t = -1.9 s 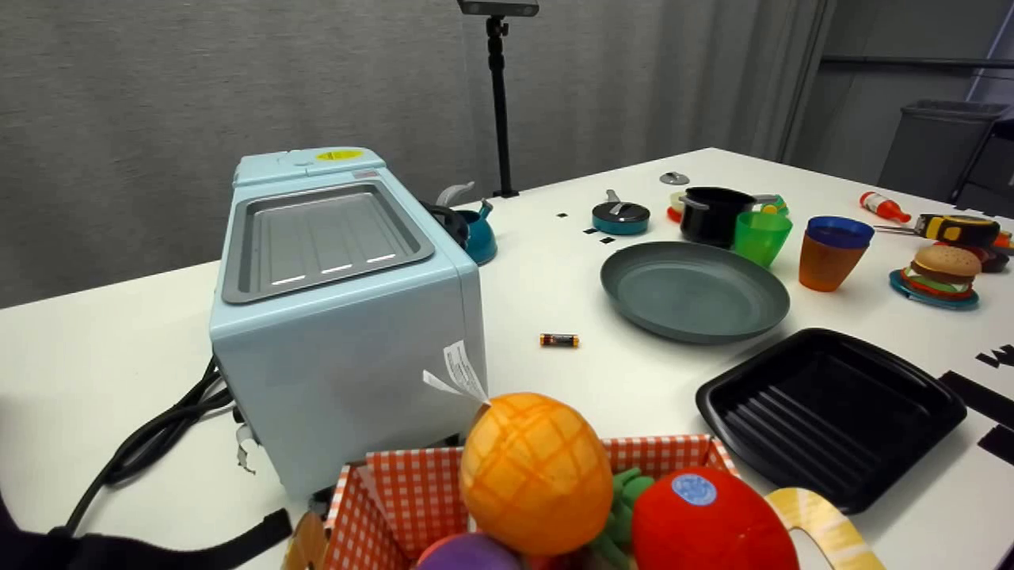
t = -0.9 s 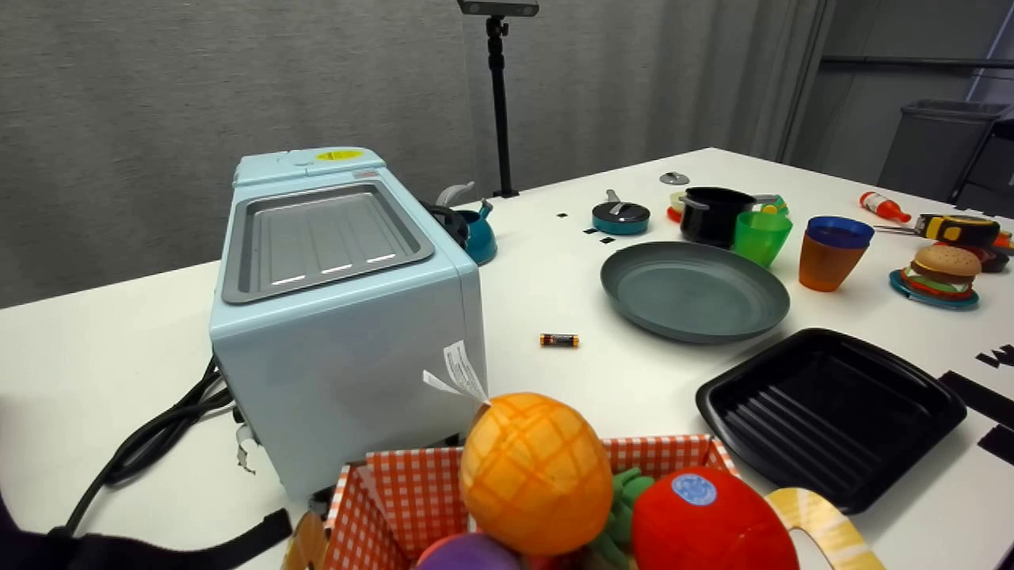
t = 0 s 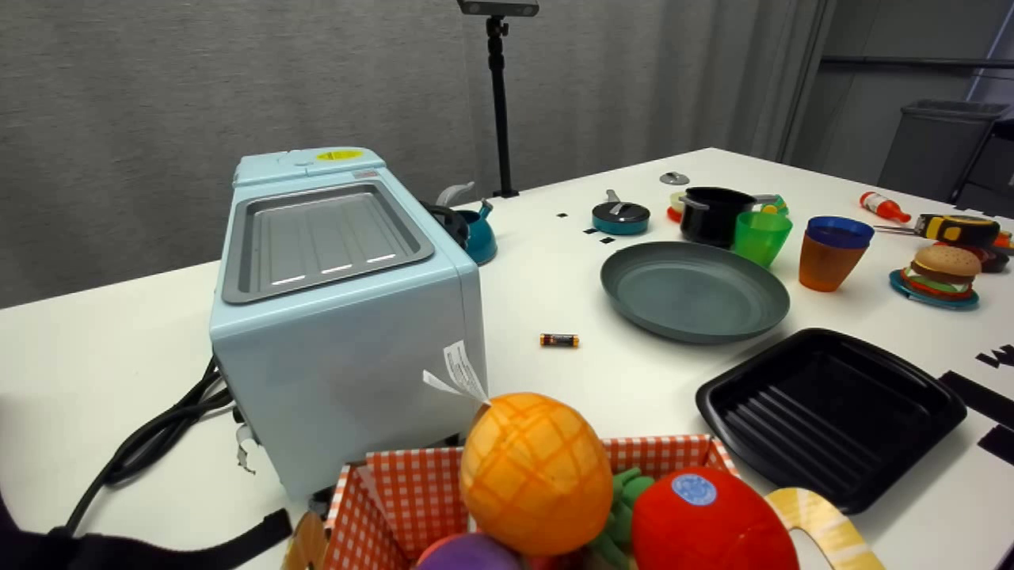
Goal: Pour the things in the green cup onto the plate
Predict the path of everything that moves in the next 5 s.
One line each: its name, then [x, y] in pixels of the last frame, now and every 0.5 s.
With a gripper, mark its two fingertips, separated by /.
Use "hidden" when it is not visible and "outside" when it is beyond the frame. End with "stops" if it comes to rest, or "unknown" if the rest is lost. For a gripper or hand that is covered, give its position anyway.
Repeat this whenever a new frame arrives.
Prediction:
gripper: outside outside outside outside outside outside/[1008, 13] outside/[1009, 13] [1012, 20]/[988, 26] [938, 35]/[904, 44] [877, 78]/[839, 91] [852, 102]/[814, 116]

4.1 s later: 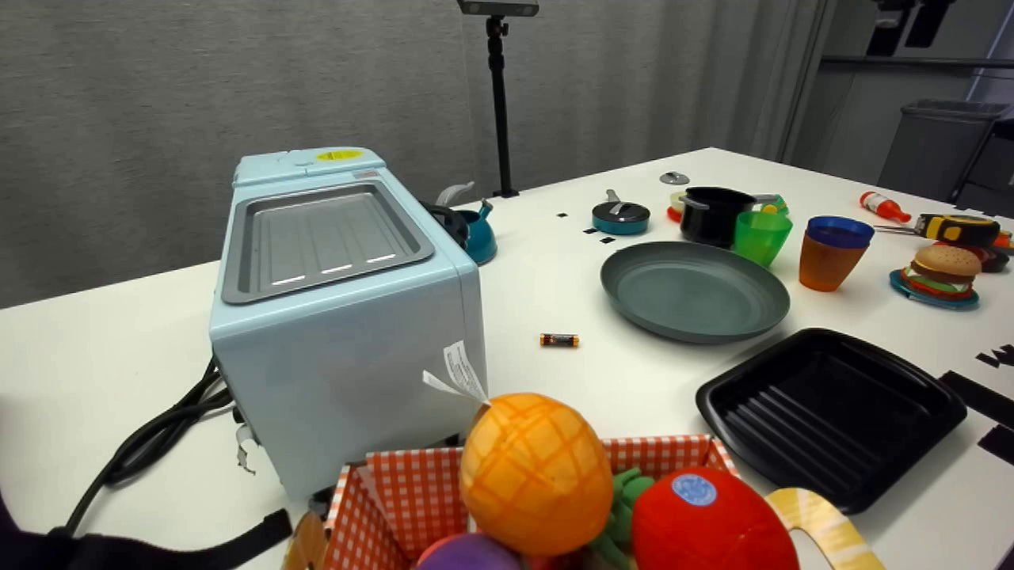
gripper: [918, 44]/[883, 54] [867, 91]/[829, 104] [852, 101]/[813, 114] [848, 110]/[809, 124] [820, 144]/[782, 159] [792, 169]/[753, 181] [779, 191]/[741, 204] [775, 207]/[738, 221] [780, 217]/[743, 231] [782, 225]/[745, 239] [775, 227]/[746, 238]

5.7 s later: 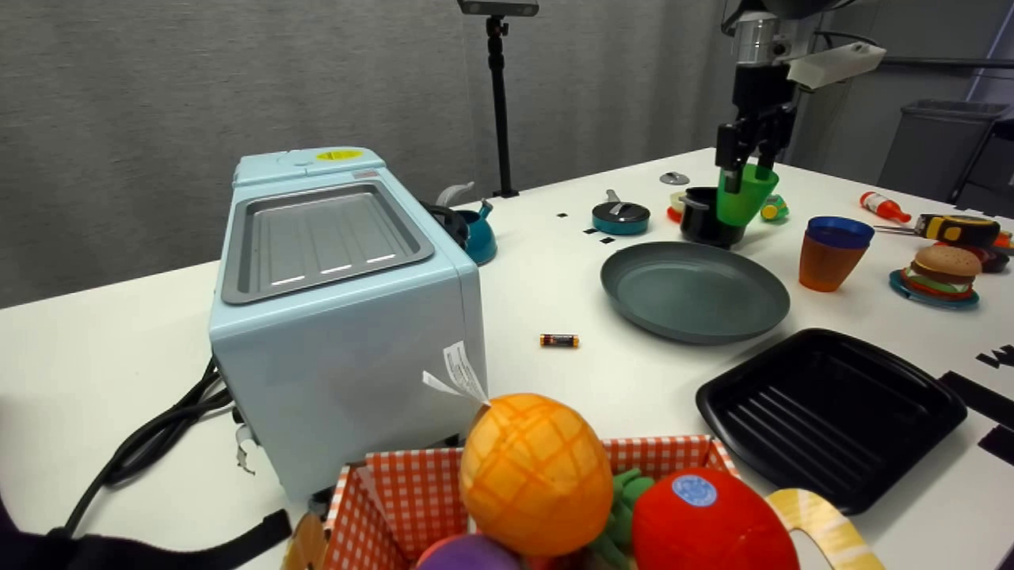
green plastic cup: [745, 195] [718, 178] [681, 187] [641, 190] [641, 183] [643, 176] [656, 173] [670, 170] [673, 150] [681, 127] [689, 103]
gripper: [762, 179]/[735, 192] [734, 157]/[710, 175] [696, 167]/[674, 187] [658, 173]/[634, 189] [628, 164]/[603, 179] [652, 162]/[630, 176] [676, 164]/[655, 180] [688, 163]/[666, 180] [692, 145]/[667, 160] [700, 122]/[673, 136] [711, 99]/[681, 112]

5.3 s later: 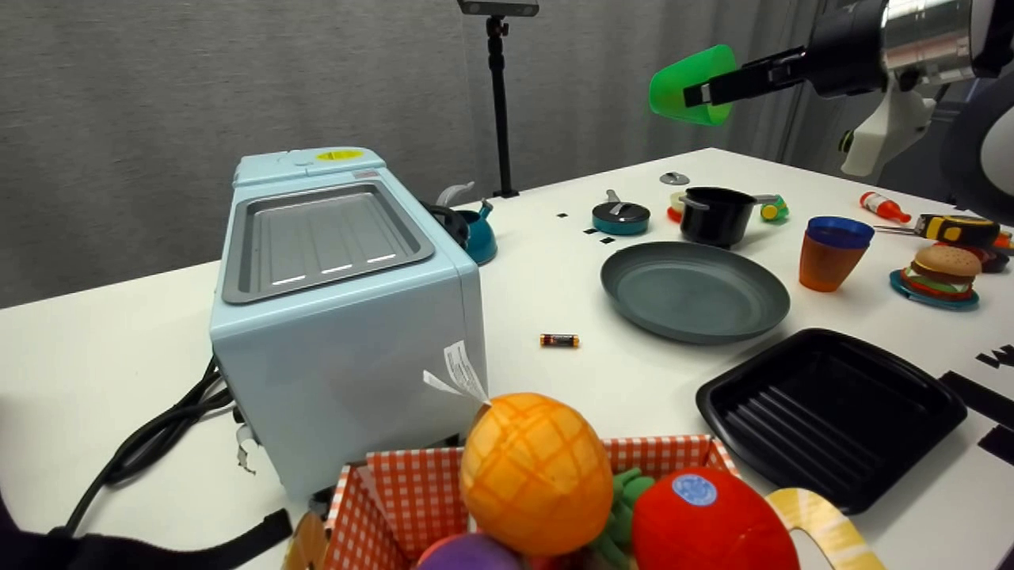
green plastic cup: [694, 87] [688, 71] [681, 54] [666, 32] [654, 9] [657, 1] [658, 3] [660, 34] [671, 93] [694, 146] [720, 189]
yellow toy fry: hidden hidden [702, 112] [700, 304] [700, 317] [700, 317] [704, 322] [708, 329] stops
yellow toy fry: hidden hidden [710, 112] [726, 299] [730, 317] stops
yellow toy fry: hidden hidden [718, 113] [740, 295] [740, 310] stops
yellow toy fry: hidden hidden hidden [667, 55] [660, 32] [669, 13] [652, 259] [646, 272] stops
yellow toy fry: hidden hidden hidden [670, 57] [663, 33] [674, 16] [664, 271] [649, 304] [643, 312] stops
yellow toy fry: hidden hidden hidden [673, 57] [666, 33] [678, 19] [687, 282] [684, 317] stops
gripper: [716, 86]/[685, 97] [720, 66]/[685, 76] [701, 51]/[665, 64] [687, 27]/[649, 39] [681, 2]/[640, 13] outside outside outside/[640, 5] [689, 106]/[649, 127] [714, 150]/[677, 173] [742, 181]/[709, 209]

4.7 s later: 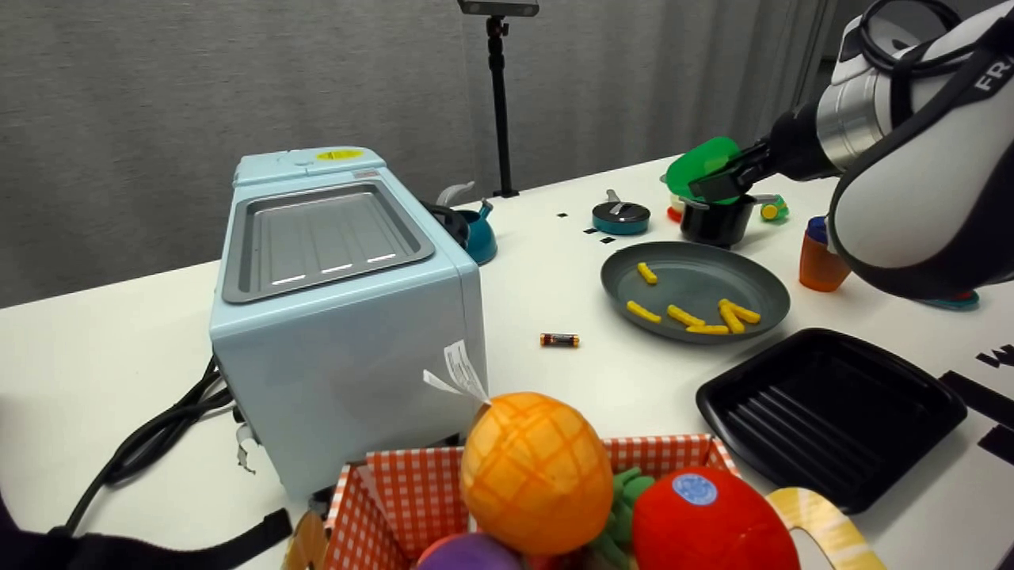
green plastic cup: [705, 171] [737, 203] [767, 228] [785, 245] [802, 261] [813, 269] [808, 262] [808, 258] [822, 258] [821, 247] [809, 228]
grey round plate: [694, 291] [694, 291] [694, 291] [707, 291] [720, 290] [729, 290] [729, 290] [729, 290] [730, 289] [741, 285] [741, 285]
yellow toy fry: [708, 329] [708, 329] [708, 329] [718, 328] [727, 327] [734, 326] [734, 326] [734, 326] [734, 325] stops
yellow toy fry: [730, 318] [730, 318] [730, 318] [741, 318] [752, 318] [759, 318] [759, 318] [759, 318] [760, 317] [768, 312] [768, 312]
yellow toy fry: [740, 310] [740, 310] [740, 310] [753, 312] [766, 313] [775, 314] [775, 314] [775, 314] [776, 313] [784, 312] [784, 312]
yellow toy fry: [646, 272] [646, 272] [646, 272] [660, 271] [674, 270] [683, 269] [683, 269] [683, 269] [684, 269] [694, 266] [694, 266]
yellow toy fry: [643, 312] [643, 312] [643, 312] [654, 310] [665, 307] [672, 306] [672, 306] [672, 306] [673, 305] [681, 298] [681, 298]
yellow toy fry: [684, 317] [684, 317] [684, 317] [695, 316] [706, 315] [713, 315] [713, 315] [713, 315] [714, 314] stops
gripper: [727, 163]/[691, 189] [758, 193]/[727, 224] [786, 213]/[758, 248] [808, 244]/[787, 282] [834, 255]/[816, 295] [837, 252]/[821, 293] [828, 241]/[812, 283] [825, 237]/[810, 279] [846, 241]/[837, 284] [837, 224]/[837, 269] [817, 194]/[827, 242]

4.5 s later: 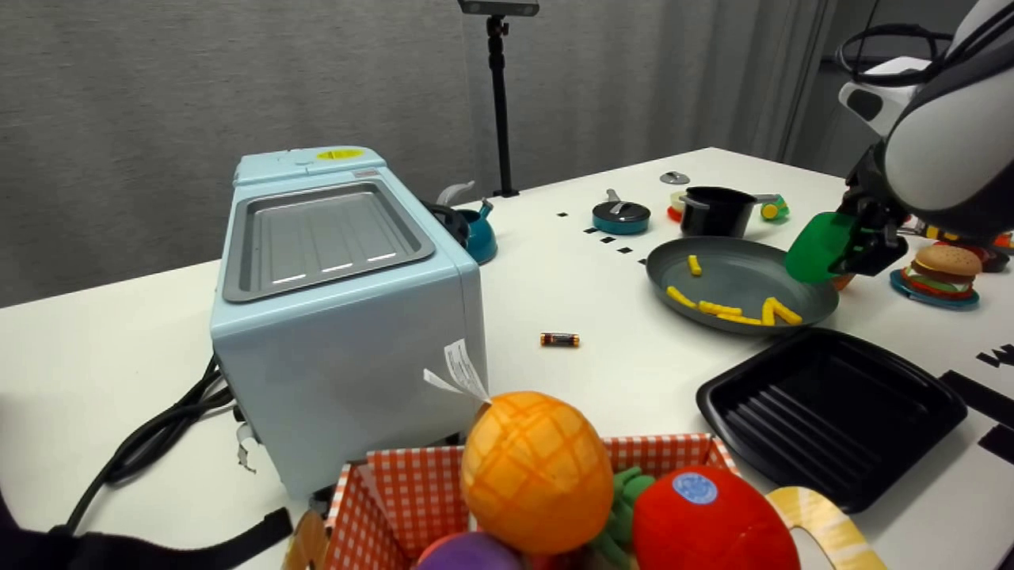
green plastic cup: [822, 249] [810, 229] [798, 214] [795, 230] [810, 212] [792, 245] [774, 255] [741, 119] [745, 48] [709, 44] [662, 79]
gripper: [838, 226]/[838, 271] [818, 195]/[827, 243] [794, 187]/[820, 234] [787, 203]/[823, 247] [790, 189]/[839, 224] [775, 218]/[820, 258] [774, 241]/[807, 283] [747, 96]/[752, 120] outside [728, 25]/[702, 23] [679, 70]/[651, 70]

